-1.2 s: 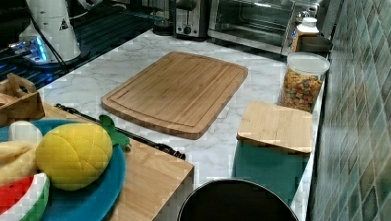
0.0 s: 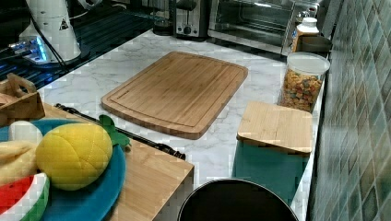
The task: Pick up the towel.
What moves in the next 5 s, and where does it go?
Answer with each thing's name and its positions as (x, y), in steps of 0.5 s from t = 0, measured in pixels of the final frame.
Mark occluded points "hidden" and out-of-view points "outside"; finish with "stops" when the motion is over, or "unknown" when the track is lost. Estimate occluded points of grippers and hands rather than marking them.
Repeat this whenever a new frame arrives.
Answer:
beige towel: hidden hidden hidden hidden hidden hidden hidden hidden hidden (275, 2) (245, 7)

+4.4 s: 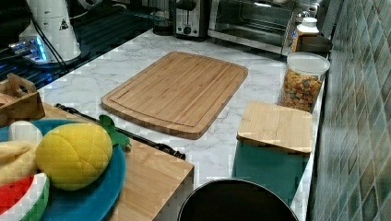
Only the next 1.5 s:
beige towel: (280, 1) (251, 6) (227, 11) (212, 17)

